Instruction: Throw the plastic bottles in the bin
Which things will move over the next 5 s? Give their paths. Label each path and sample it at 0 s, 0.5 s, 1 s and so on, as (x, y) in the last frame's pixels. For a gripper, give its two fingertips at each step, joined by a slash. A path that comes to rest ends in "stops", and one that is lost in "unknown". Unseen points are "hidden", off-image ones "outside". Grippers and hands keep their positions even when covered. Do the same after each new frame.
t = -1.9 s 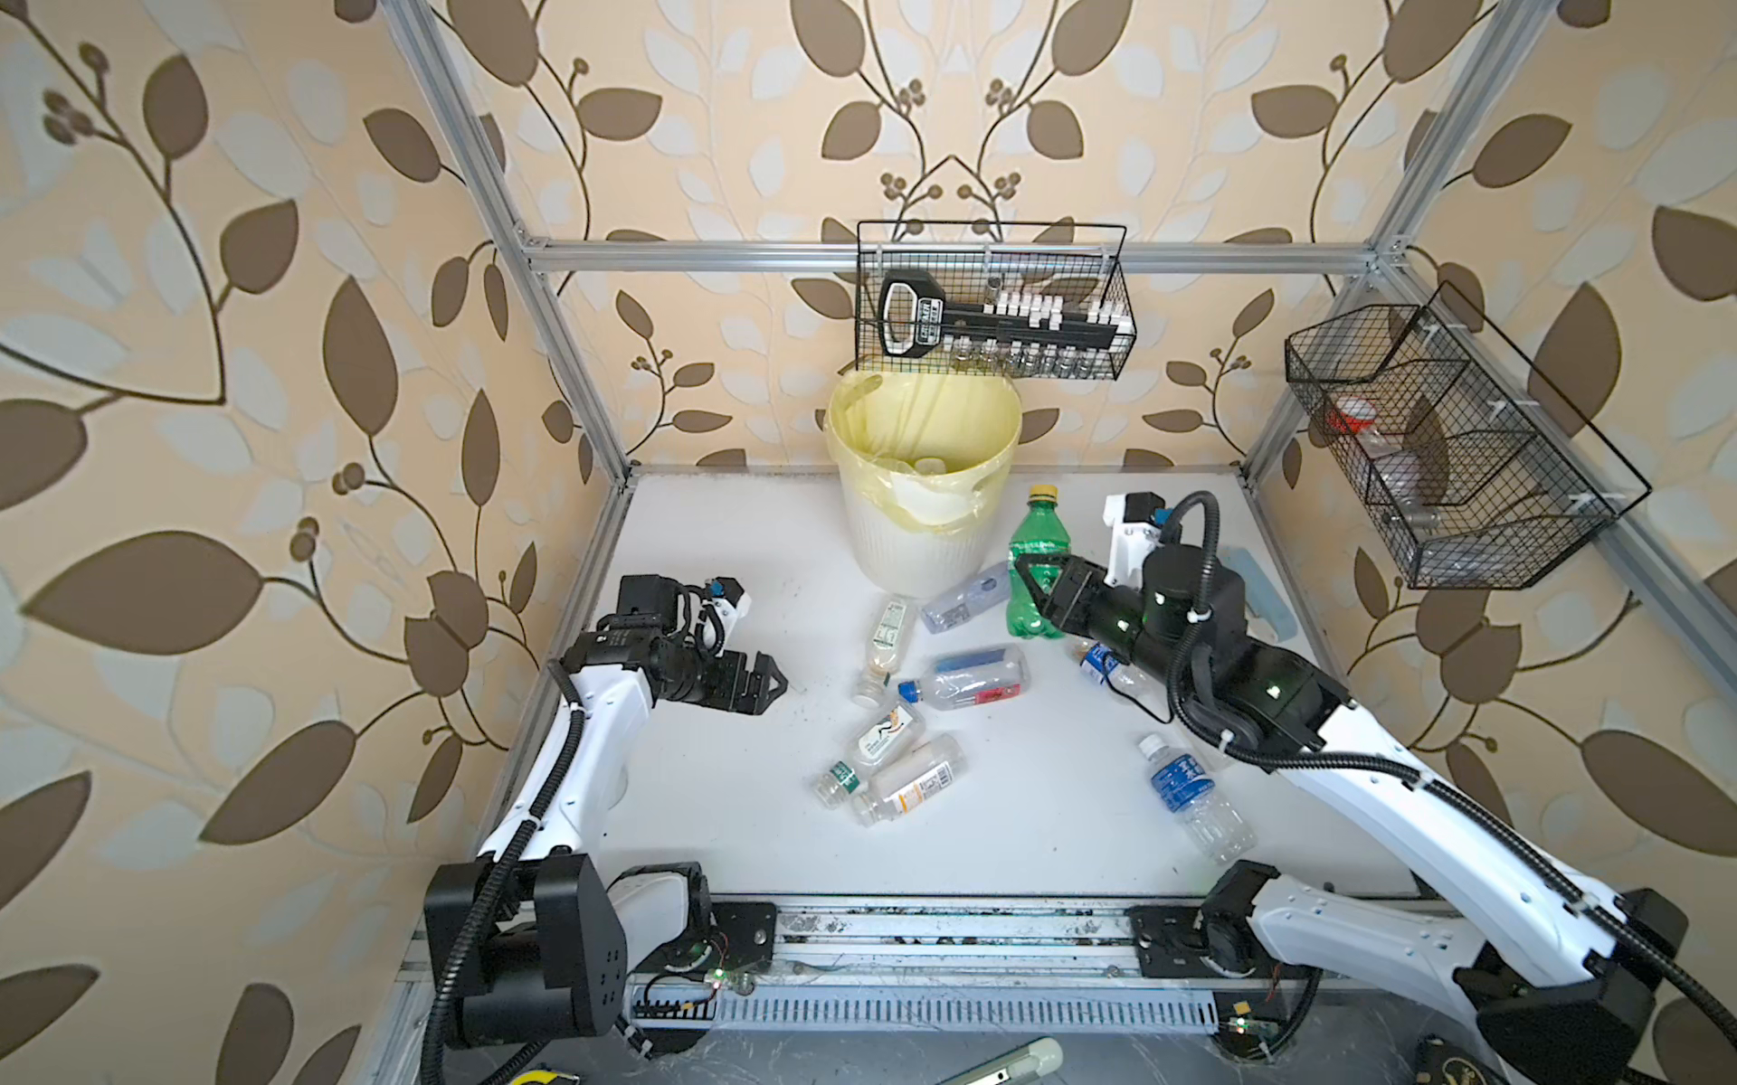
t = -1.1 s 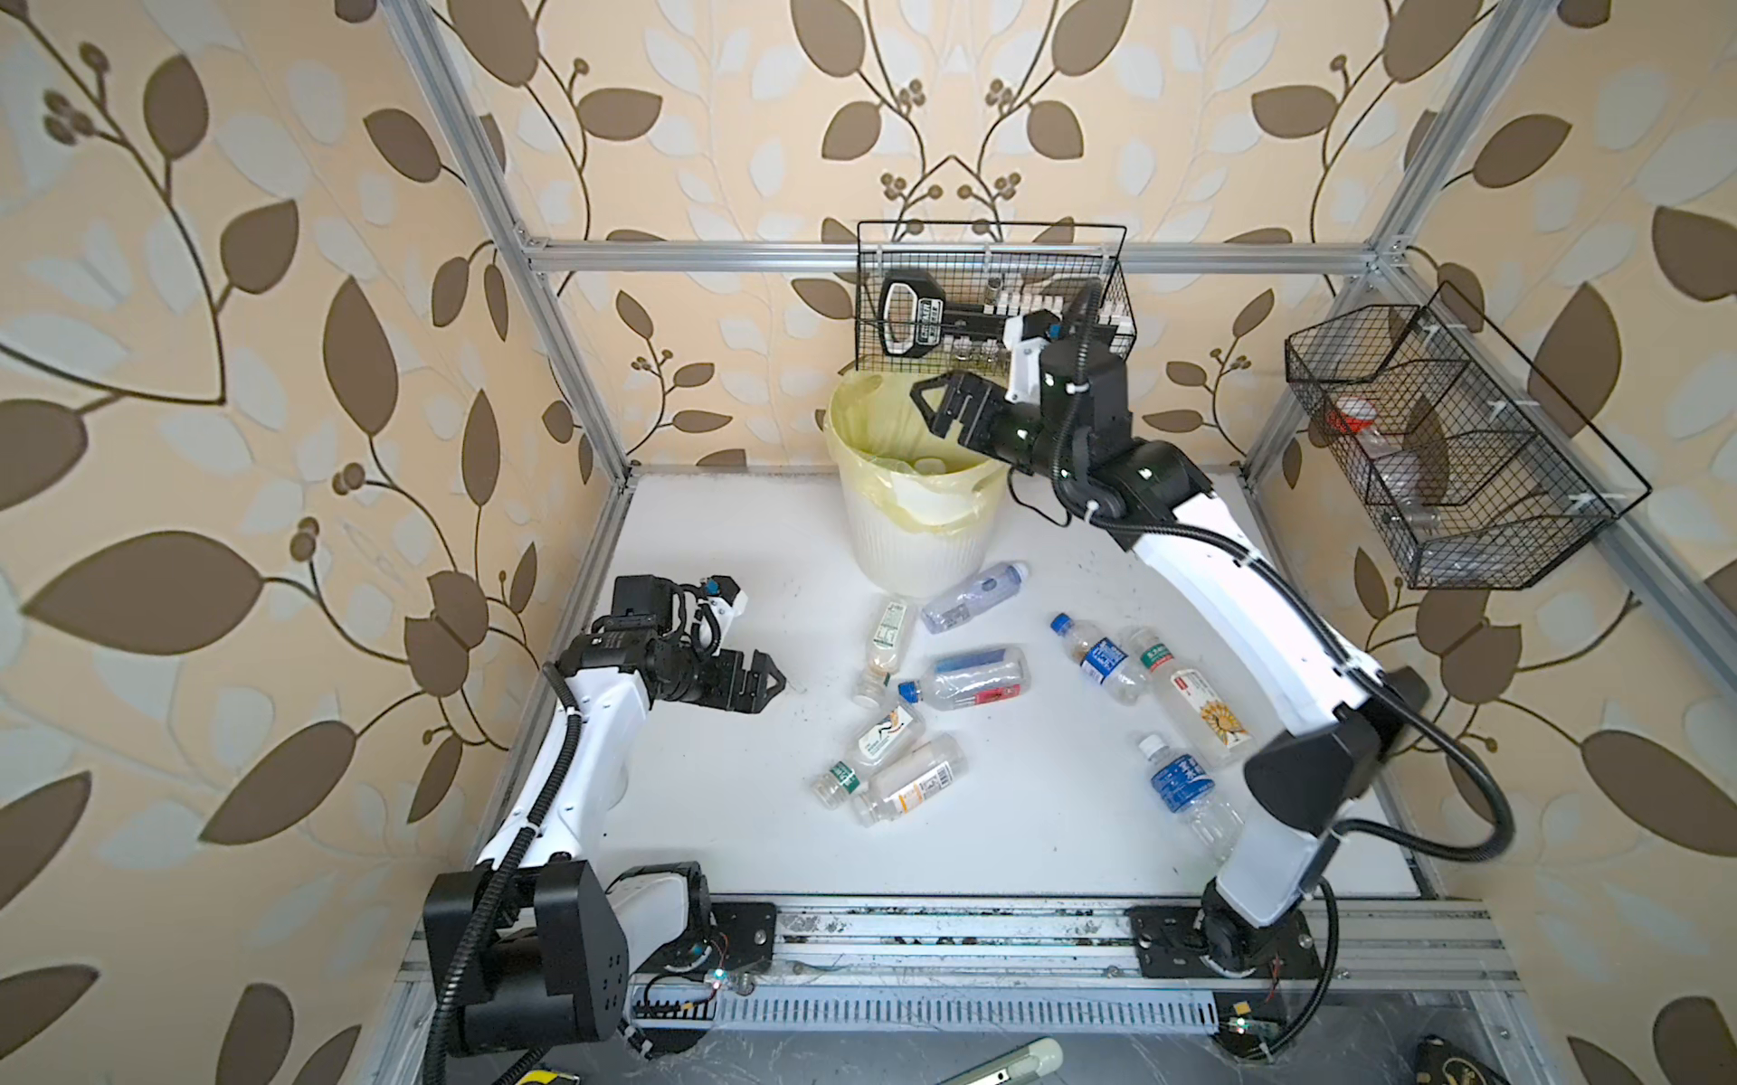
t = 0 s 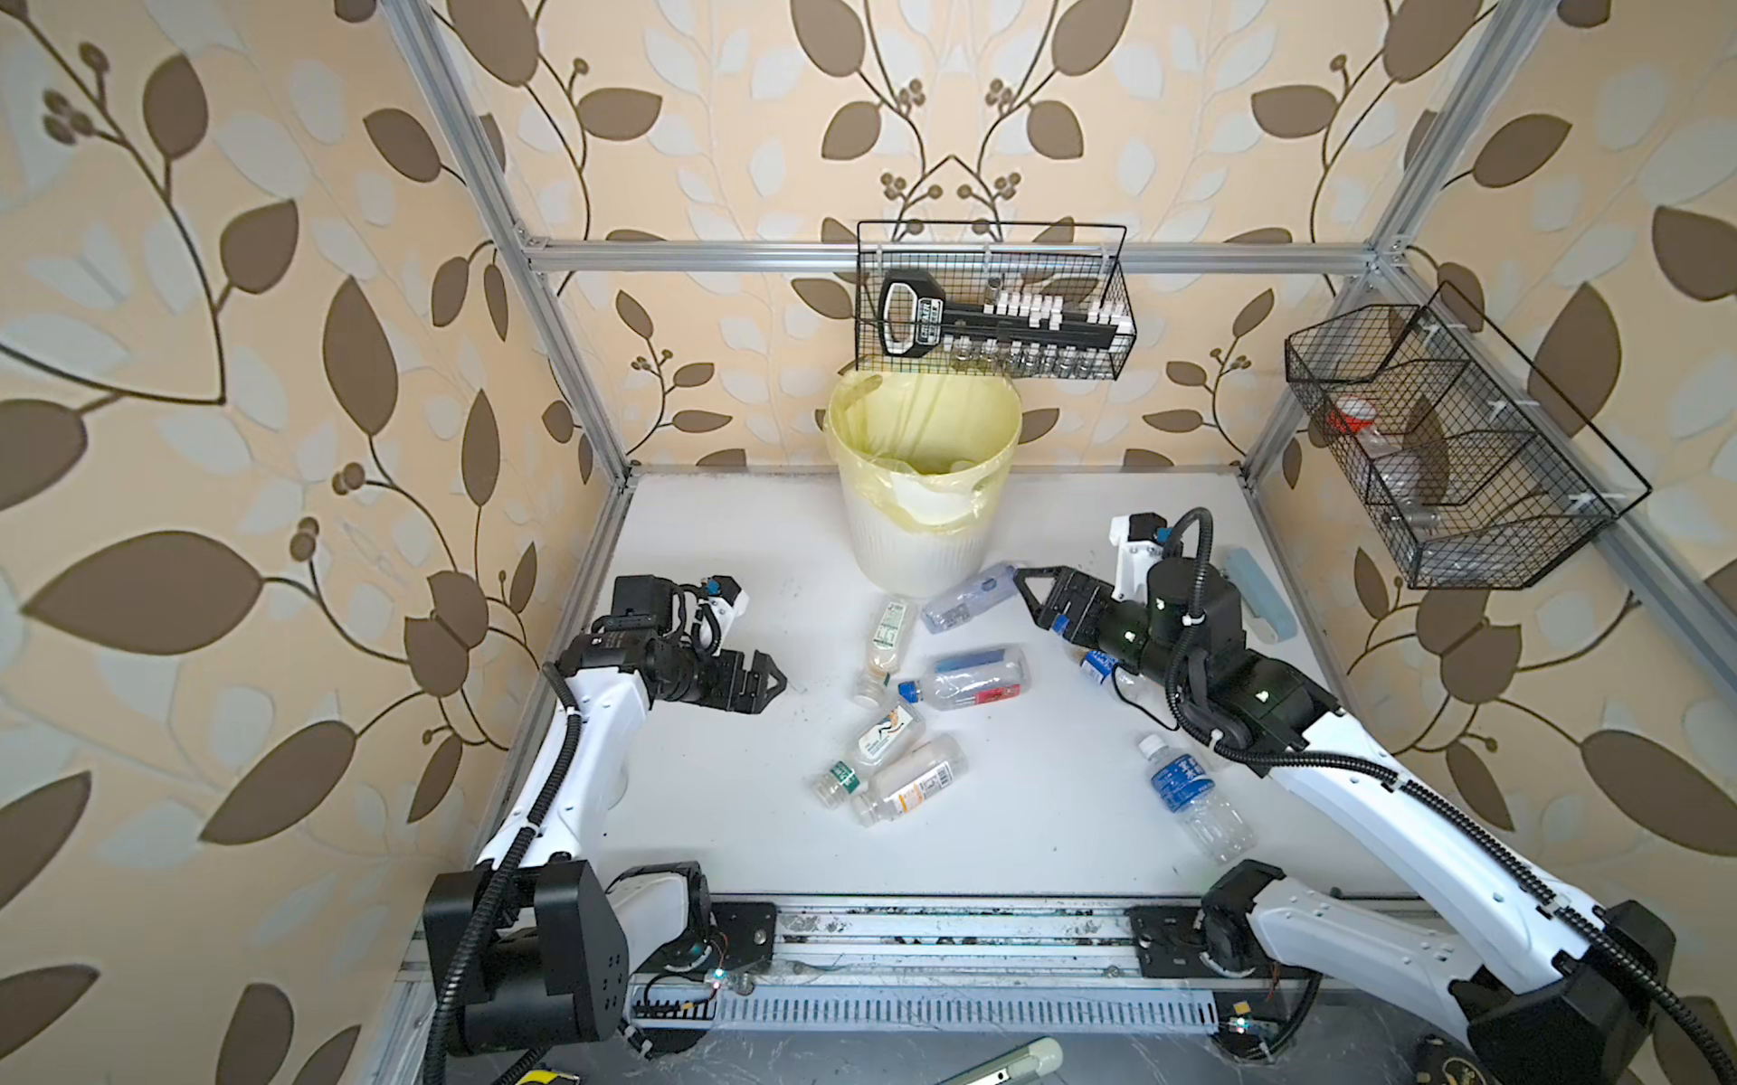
white-label bottle with green neck: (871, 751) (871, 751) (871, 751) (871, 751) (871, 751) (871, 751) (870, 750) (865, 747) (858, 735) (847, 709) (826, 674)
clear bottle with orange label: (909, 781) (909, 781) (909, 781) (909, 781) (909, 781) (909, 781) (911, 784) (915, 789) (907, 776) (889, 751) (882, 738)
robot's left gripper: (723, 674)/(782, 684) (731, 672)/(788, 683) (780, 681)/(829, 714) (794, 692)/(841, 736) (828, 712)/(867, 768) (850, 702)/(888, 759) (858, 711)/(895, 762) (861, 720)/(891, 761) (859, 715)/(881, 748) (846, 687)/(869, 721) (819, 644)/(849, 675)
robot's right gripper: (1017, 575)/(1068, 594) (1026, 615)/(1075, 638) (1025, 630)/(1074, 655) (1029, 635)/(1080, 659) (1041, 640)/(1093, 669) (1049, 646)/(1101, 678) stops

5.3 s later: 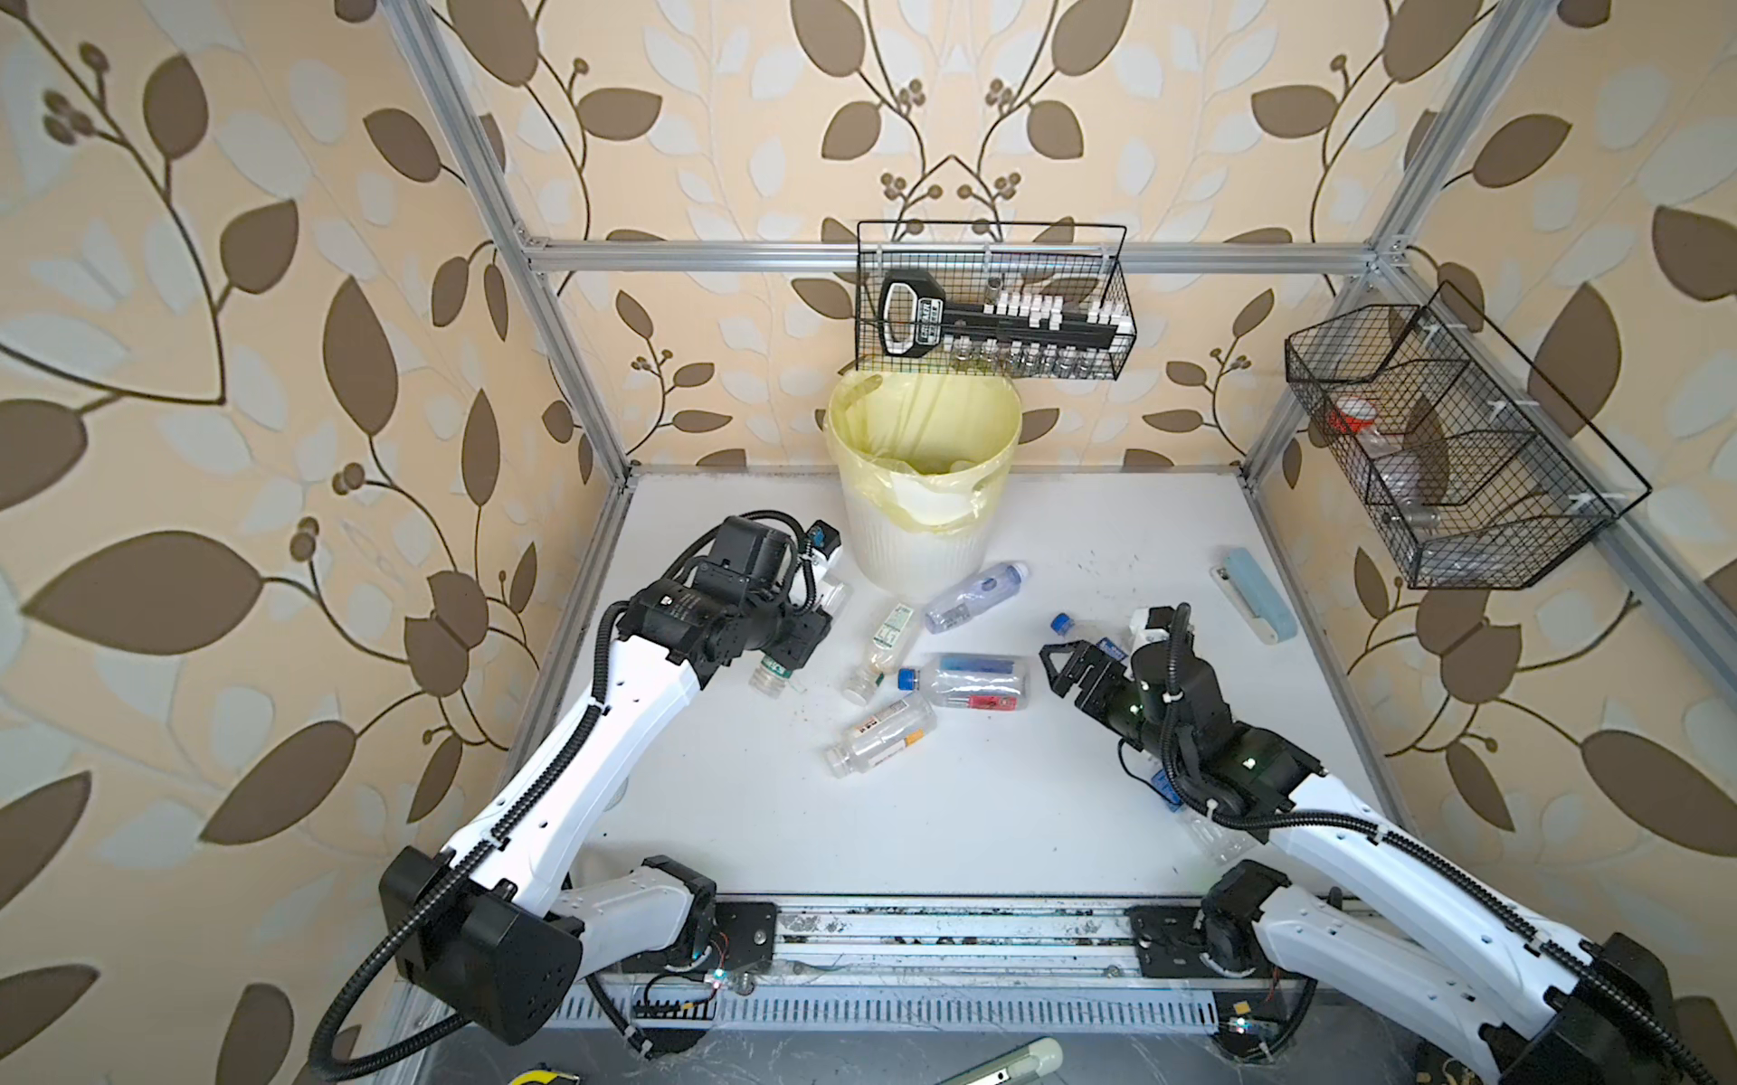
white-label bottle with green neck: (801, 637) (779, 606) (804, 539) (879, 447) hidden hidden hidden hidden hidden hidden hidden
clear bottle with orange label: (882, 738) (887, 743) (890, 750) stops
robot's left gripper: (790, 606)/(824, 630) (763, 573)/(803, 592) (785, 531)/(825, 546) (829, 328)/(900, 330) (771, 334)/(854, 337) (777, 483)/(850, 500) (783, 538)/(849, 568) (793, 608)/(851, 645) (790, 634)/(846, 672) (779, 635)/(836, 669) (767, 635)/(825, 663)
robot's right gripper: (1044, 652)/(1093, 684) (1044, 656)/(1093, 689) (1042, 658)/(1091, 690) (1038, 660)/(1089, 691) (1034, 658)/(1086, 688) (1039, 646)/(1092, 677) (1023, 653)/(1083, 679) (1028, 653)/(1087, 685) (1050, 646)/(1096, 696) (1053, 658)/(1096, 718) (1037, 672)/(1076, 738)

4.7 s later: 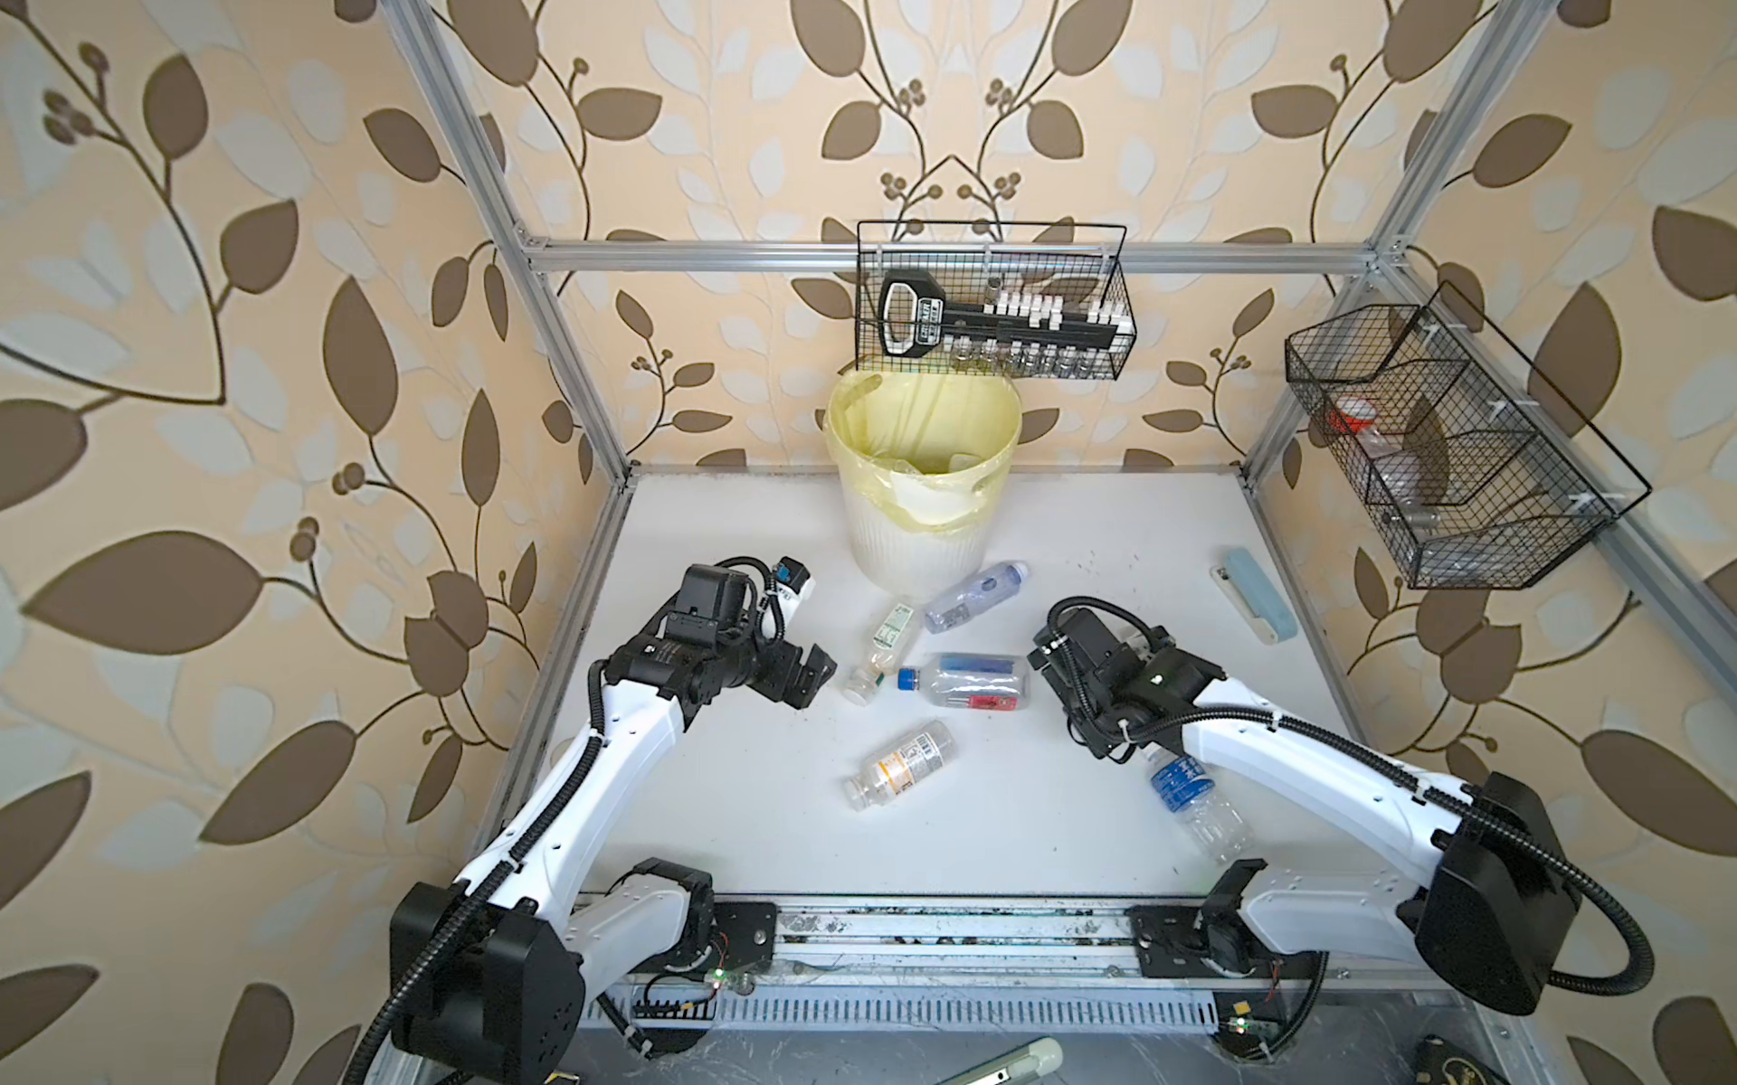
square bottle with blue cap: (966, 681) (966, 681) (966, 681) (965, 685) (964, 689) (970, 679) (977, 669) (1001, 673) (1028, 687) (1036, 669) (1029, 618)
robot's left gripper: (773, 636)/(831, 668) (769, 635)/(826, 663) (764, 634)/(822, 660) (763, 634)/(820, 659) (764, 634)/(821, 659) (764, 634)/(820, 658) (763, 633)/(819, 658) (751, 632)/(808, 652) (739, 639)/(797, 653) (718, 639)/(777, 647) (713, 639)/(773, 643)
robot's right gripper: (1045, 656)/(1088, 719) (1026, 667)/(1064, 733) (998, 656)/(1034, 721) (983, 657)/(1012, 720) (981, 662)/(999, 712) (985, 664)/(997, 701) (998, 638)/(1006, 674) (1023, 638)/(1038, 671) (1038, 635)/(1062, 659) (1034, 642)/(1059, 660) (1029, 574)/(1054, 589)

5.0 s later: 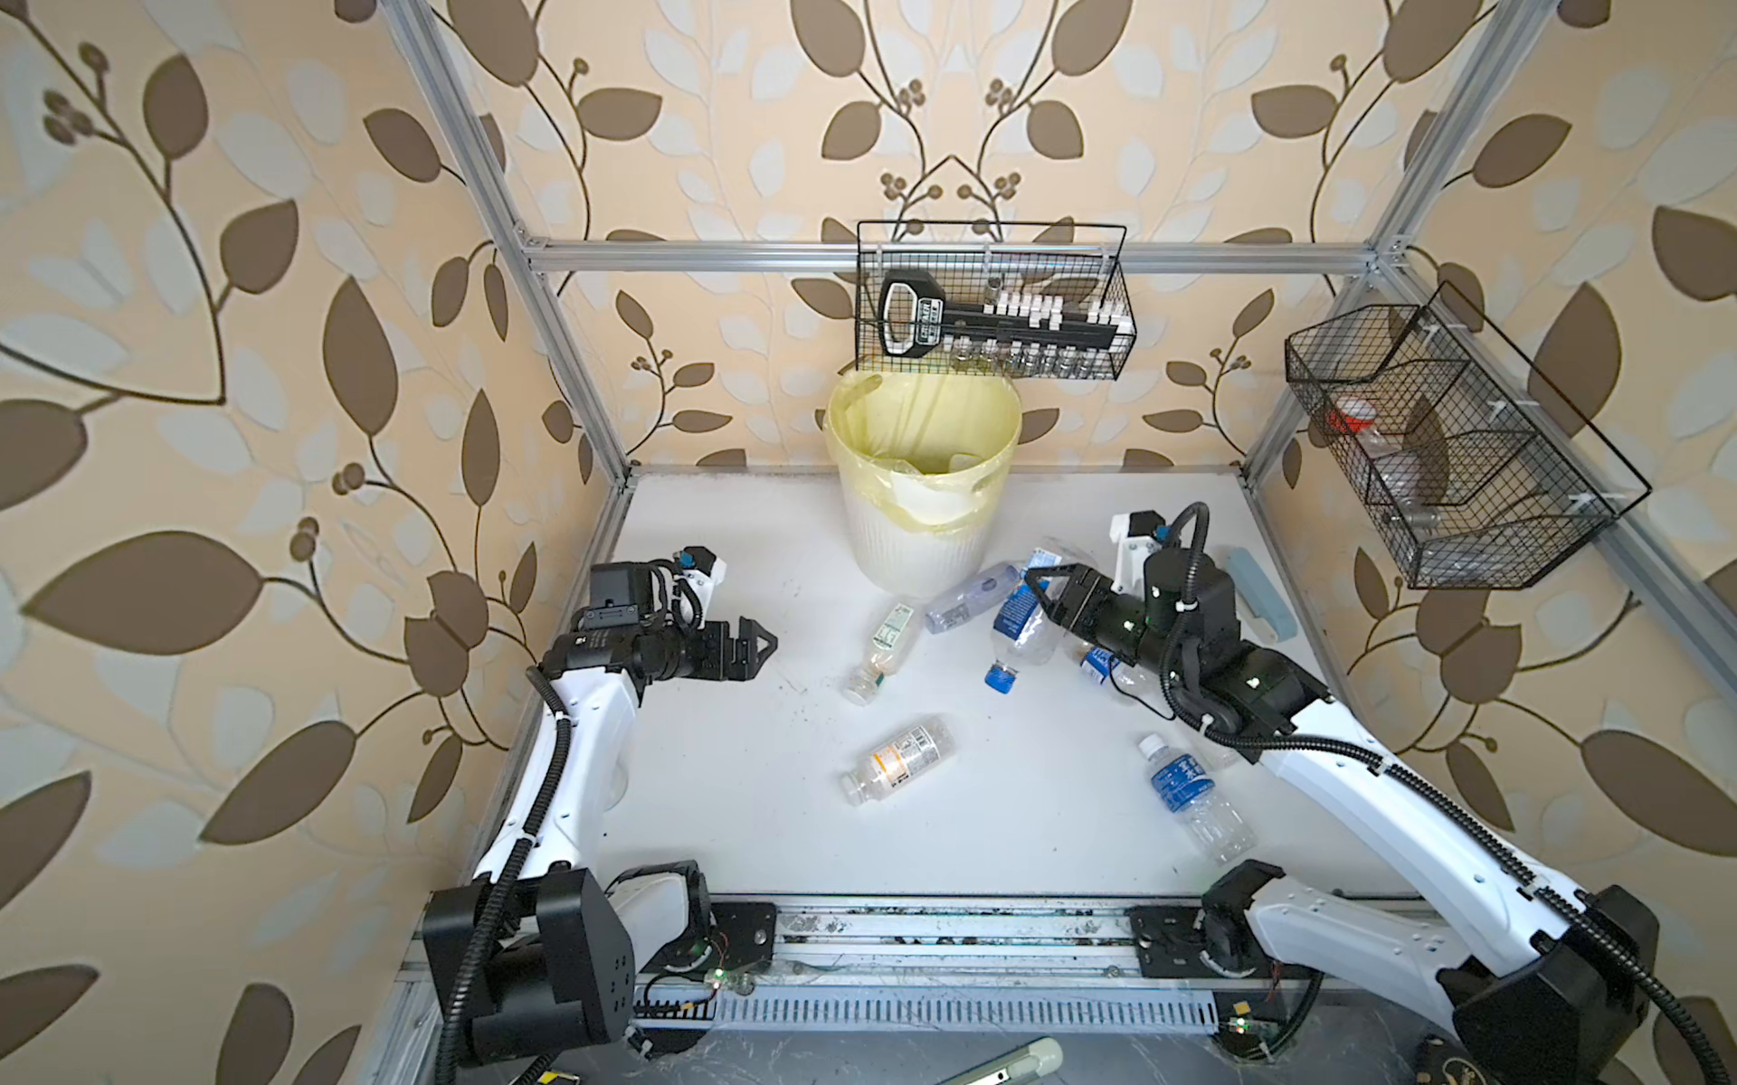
square bottle with blue cap: (1029, 618) (1048, 570) (1034, 494) (935, 473) hidden hidden hidden hidden hidden hidden hidden
robot's left gripper: (713, 639)/(773, 643) (710, 638)/(769, 638) (709, 639)/(767, 638) (710, 640)/(768, 639) (711, 640)/(769, 639) (715, 641)/(772, 640) (722, 636)/(777, 636) (785, 620)/(839, 644) (833, 639)/(885, 672) (847, 644)/(901, 672) (853, 637)/(907, 662)
robot's right gripper: (1029, 574)/(1054, 589) (1046, 533)/(1071, 547) (1044, 455)/(1069, 472) (933, 312)/(995, 340) (1050, 390)/(1108, 412) (1062, 493)/(1128, 515) (1057, 590)/(1124, 608) (1067, 641)/(1131, 662) stops

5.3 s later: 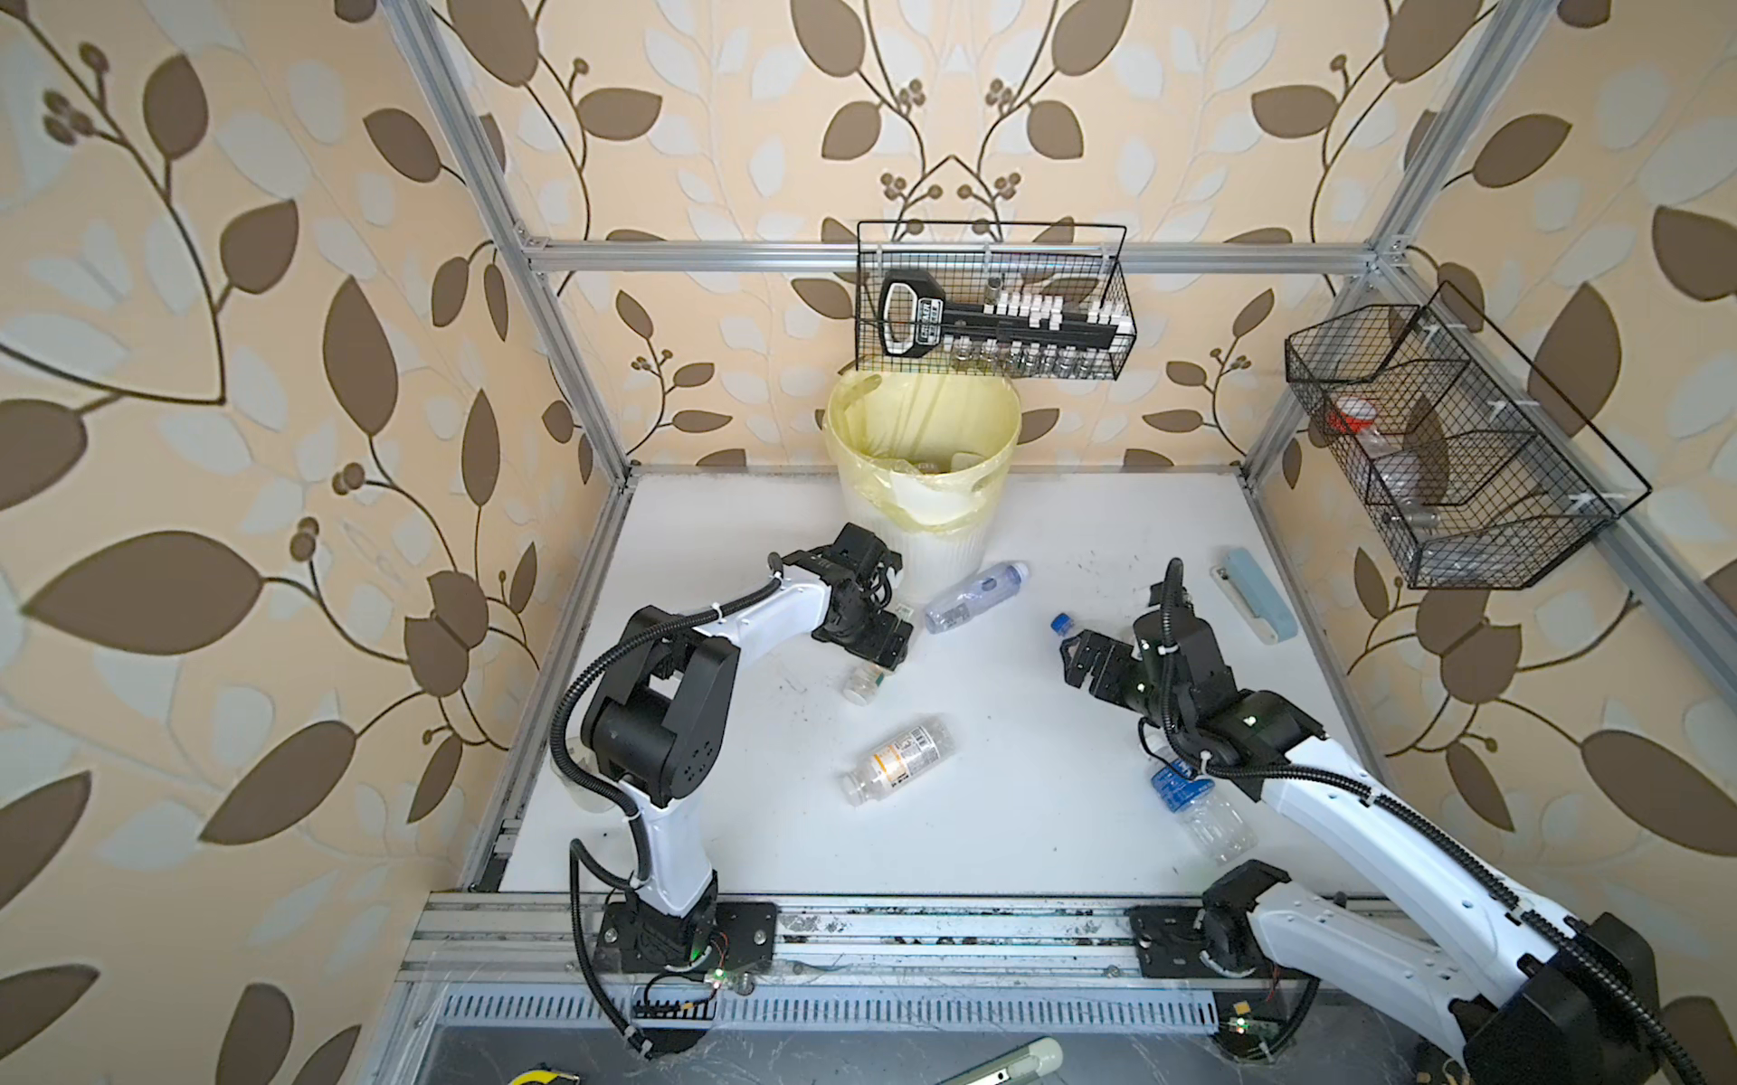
clear bottle with pale green label: (882, 648) (879, 648) (866, 659) (831, 644) (806, 623) (780, 602) (755, 547) (763, 502) (847, 463) (881, 439) (879, 434)
robot's left gripper: (854, 636)/(905, 657) (868, 636)/(903, 652) (857, 644)/(886, 659) (831, 624)/(862, 640) (792, 622)/(825, 635) (763, 592)/(798, 603) (738, 534)/(776, 541) (731, 523)/(772, 525) (825, 356)/(893, 350) (794, 322)/(871, 318) (755, 454)/(833, 467)

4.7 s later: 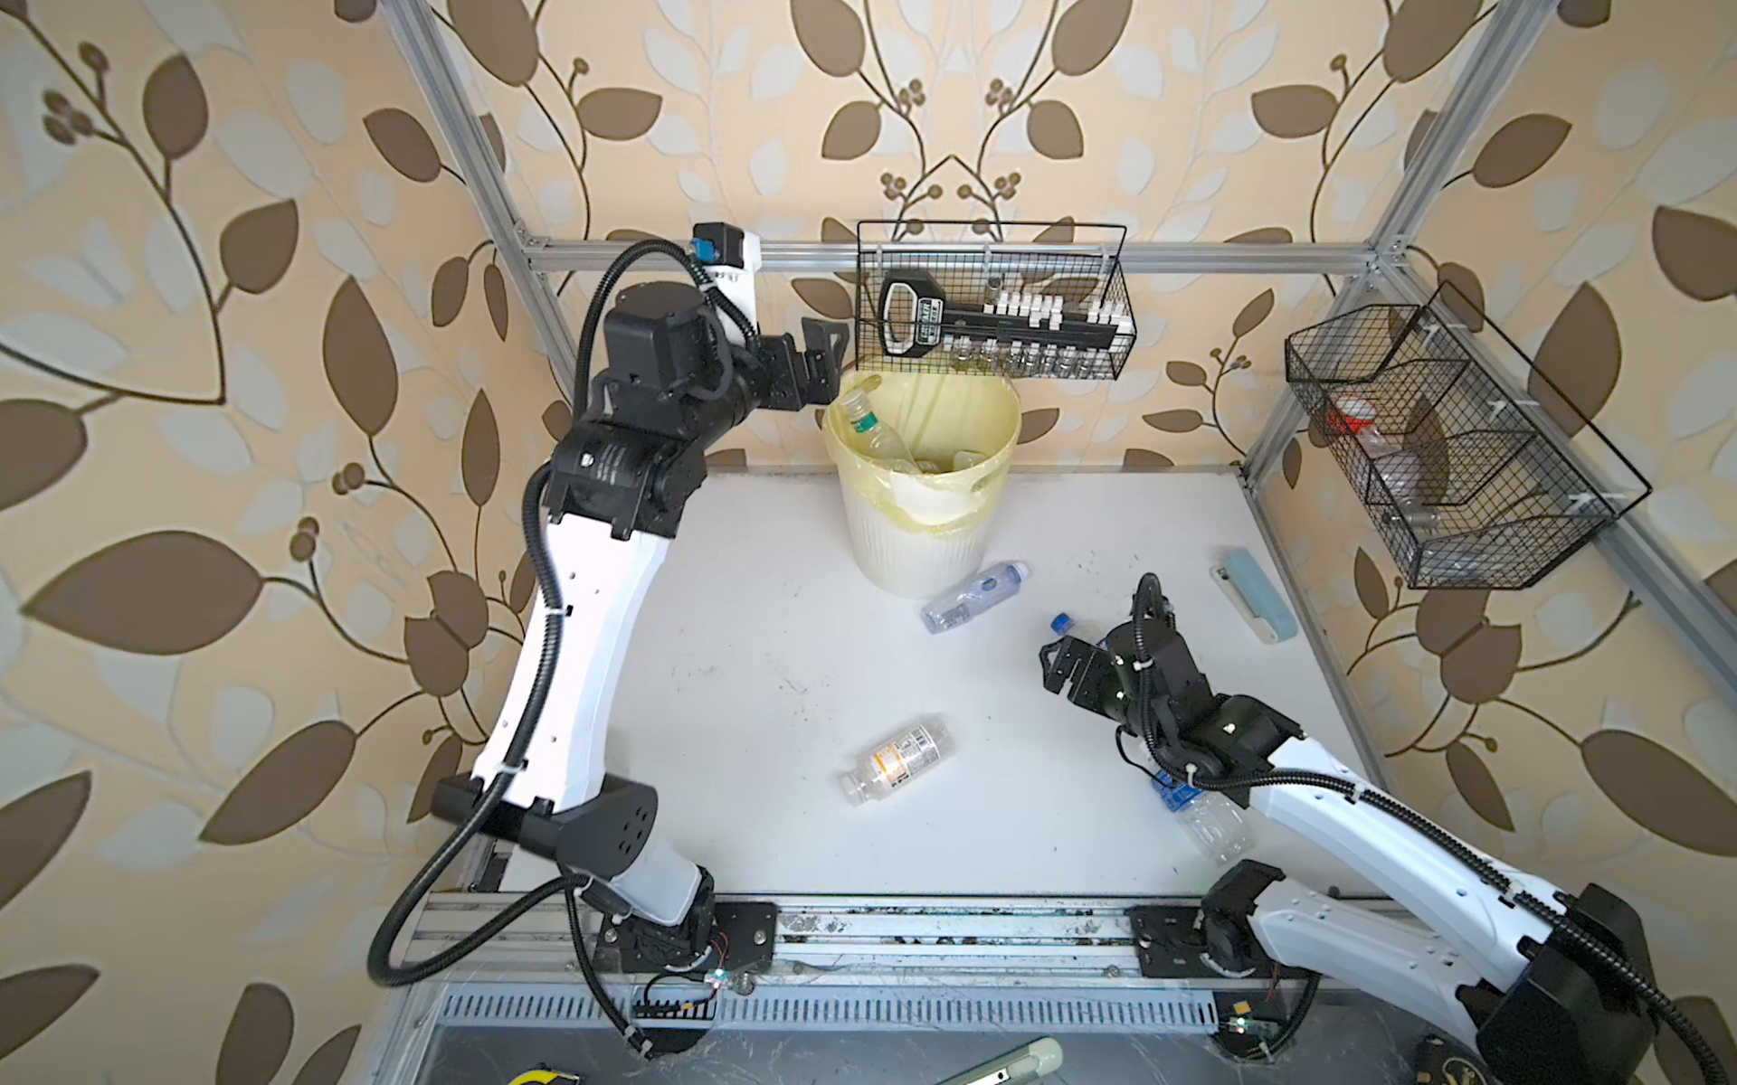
blue-label bottle with white cap: (1194, 797) (1194, 797) (1194, 797) (1194, 797) (1194, 797) (1193, 797) (1191, 797) (1169, 797) (1146, 789) (1131, 780) (1121, 776)
robot's left gripper: (761, 328)/(845, 331) (758, 500)/(833, 517) (779, 557)/(844, 588) (793, 614)/(851, 646) (799, 652)/(852, 685) (796, 663)/(848, 698) (792, 667)/(845, 700) (785, 667)/(839, 698) (785, 667)/(839, 698) (779, 666)/(833, 694) (771, 665)/(826, 690)
robot's right gripper: (1044, 652)/(1104, 678) (1045, 650)/(1105, 679) (1050, 661)/(1113, 689) (1059, 673)/(1125, 698) (1085, 680)/(1154, 705) (1119, 709)/(1192, 741) (1149, 733)/(1221, 777) (1142, 751)/(1209, 800) (1125, 754)/(1182, 794) (1119, 759)/(1157, 784) (1099, 755)/(1136, 776)

